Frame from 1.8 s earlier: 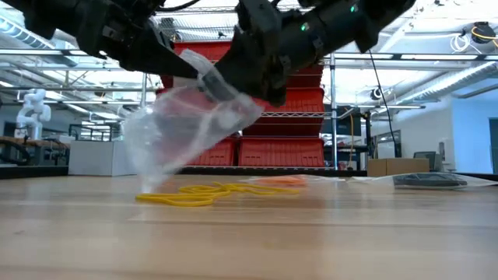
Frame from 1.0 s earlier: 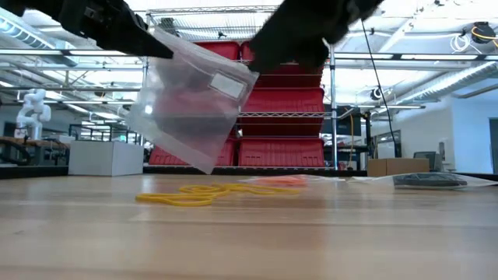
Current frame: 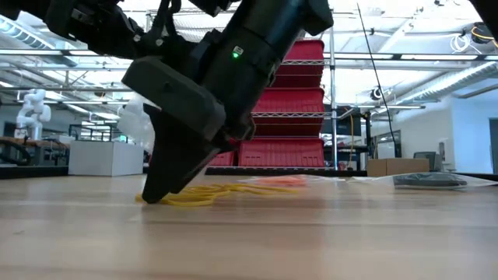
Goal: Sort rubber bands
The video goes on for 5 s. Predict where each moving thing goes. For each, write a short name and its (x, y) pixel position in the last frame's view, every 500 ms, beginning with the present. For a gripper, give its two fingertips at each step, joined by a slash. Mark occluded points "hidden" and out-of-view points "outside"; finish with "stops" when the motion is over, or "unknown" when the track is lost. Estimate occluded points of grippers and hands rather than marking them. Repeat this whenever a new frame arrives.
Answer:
clear plastic zip bag: (179, 103) (179, 103) (180, 103) (181, 104) (182, 104) (184, 100) (185, 96) (187, 93) (184, 94) stops
yellow rubber band: (175, 199) (179, 195) (182, 155) (183, 91) (185, 27) (190, 31) (194, 34) (198, 37) (198, 45) (198, 62) (195, 119)
robot's left gripper: (163, 60)/(163, 60) (163, 57)/(163, 57) (163, 57)/(163, 57) (162, 56)/(162, 56) (161, 58)/(161, 58) (161, 58)/(161, 58) (165, 49)/(165, 49) (167, 44)/(167, 44) stops
robot's right gripper: (153, 201)/(175, 191) (182, 217)/(183, 217) (174, 106)/(174, 106) (192, 38)/(192, 38) (187, 17)/(187, 17) (204, 7)/(204, 7) (203, 14)/(203, 14) (197, 29)/(197, 29) (193, 48)/(196, 48) (186, 31)/(196, 29) (196, 30)/(196, 30)

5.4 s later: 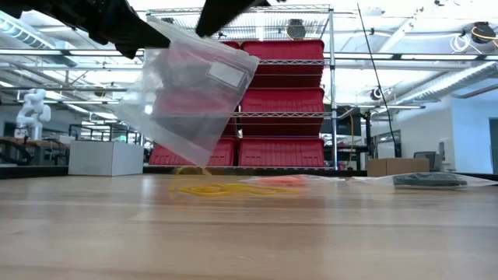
clear plastic zip bag: (188, 92) (184, 93) (185, 94) (183, 95) (186, 96) (183, 100) (183, 100) (183, 102) stops
yellow rubber band: (191, 177) (196, 187) (196, 187) (196, 187) (222, 179) (261, 187) (265, 191) (266, 192) (266, 192) (270, 185) (279, 176)
yellow rubber band: (207, 190) (207, 190) (207, 190) (207, 190) (214, 184) (257, 191) (283, 196) (294, 198) stops
yellow rubber band: (260, 189) (260, 189) (260, 189) (260, 189) (257, 162) (335, 151) (375, 191) (391, 207) stops
robot's left gripper: (167, 44)/(167, 44) (168, 45)/(168, 45) (168, 49)/(168, 49) (168, 49)/(168, 49) (168, 49)/(168, 49) (167, 53)/(167, 53) (167, 53)/(167, 53) (164, 56)/(164, 56) stops
robot's right gripper: (200, 30)/(206, 30) (254, 93)/(261, 91) (240, 178)/(247, 172) (238, 203)/(242, 198) (258, 155)/(258, 155) (344, 139)/(344, 139) (350, 133)/(343, 135) (327, 177)/(313, 169) (317, 202)/(312, 199) (265, 158)/(265, 158) (279, 159)/(279, 159)

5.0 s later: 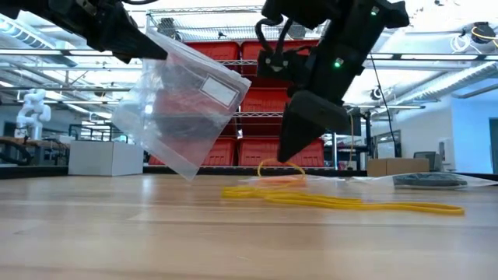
yellow rubber band: (279, 176) (282, 178) (260, 168) (217, 144) (217, 134) (281, 163) (287, 171) (284, 187) (284, 187) (284, 187) (290, 185)
robot's right gripper: (279, 159)/(279, 159) (336, 179)/(336, 179) (252, 143)/(252, 143) (202, 94)/(202, 94) (196, 71)/(196, 71) (296, 137)/(296, 137) (281, 141)/(281, 141) (271, 171)/(272, 168) (257, 172)/(273, 172) (254, 199)/(274, 196) (281, 203)/(281, 203)

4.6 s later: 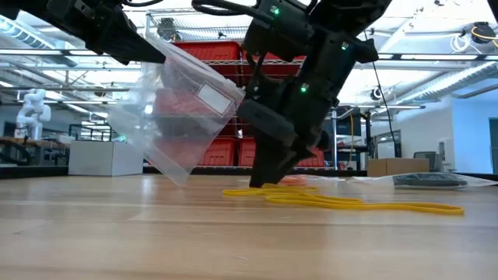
clear plastic zip bag: (176, 108) (179, 108) (180, 107) (179, 107) (174, 103) (162, 103) (164, 102) (177, 103) (168, 105) (166, 107) (172, 110)
yellow rubber band: (284, 187) (291, 185) (258, 132) (209, 44) (203, 64) (199, 67) (201, 66) (199, 58) (206, 63) (208, 66) (213, 67)
robot's right gripper: (260, 201)/(276, 197) (280, 198)/(280, 198) (253, 121)/(253, 121) (198, 25)/(198, 25) (192, 48)/(192, 48) (191, 52)/(191, 52) (196, 56)/(196, 56) (193, 41)/(193, 41) (183, 60)/(183, 60) (184, 69)/(185, 70) (187, 57)/(189, 61)

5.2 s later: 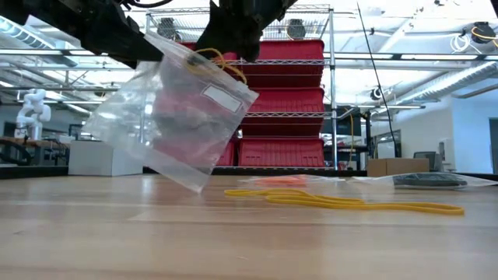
clear plastic zip bag: (174, 111) (184, 108) (186, 109) (186, 110) (186, 110) (185, 110) (186, 110) (186, 110) (186, 109) (188, 94) (191, 76)
yellow rubber band: (216, 67) (210, 50) (206, 46) (204, 46) (204, 48) (204, 48) (204, 47) (202, 50) (200, 53) (196, 42) (187, 20)
robot's right gripper: (189, 60)/(189, 61) (179, 45)/(180, 47) (171, 35)/(180, 45) (176, 29)/(186, 38) (190, 43)/(198, 49) (199, 50)/(206, 54) (206, 28)/(213, 38) (225, 54)/(231, 54) (194, 48)/(204, 42) (195, 46)/(195, 46) outside

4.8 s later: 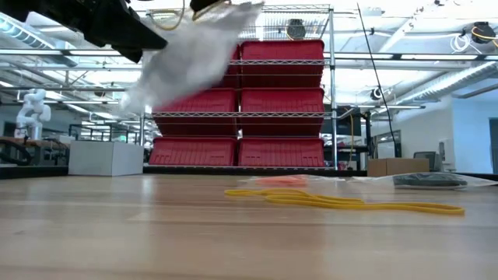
clear plastic zip bag: (189, 56) (195, 105) (192, 106) (192, 106) (192, 107) (191, 107) (193, 107) (195, 106) (196, 102) (195, 105) (188, 114)
yellow rubber band: (184, 13) (191, 31) (191, 18) (186, 19) (181, 20) (175, 18) (202, 22) (224, 30) (219, 44) (176, 37) (286, 117)
robot's left gripper: (163, 51)/(163, 51) (160, 60)/(160, 60) (161, 60)/(161, 60) (160, 61)/(160, 61) (160, 61)/(160, 61) (159, 59)/(159, 59) (161, 60)/(161, 60) (168, 63)/(168, 63) (173, 62)/(173, 62) (172, 65)/(172, 65) (167, 77)/(167, 77)
robot's right gripper: (195, 6)/(195, 6) outside outside outside outside outside outside outside (209, 25)/(209, 25) outside (274, 69)/(274, 69)

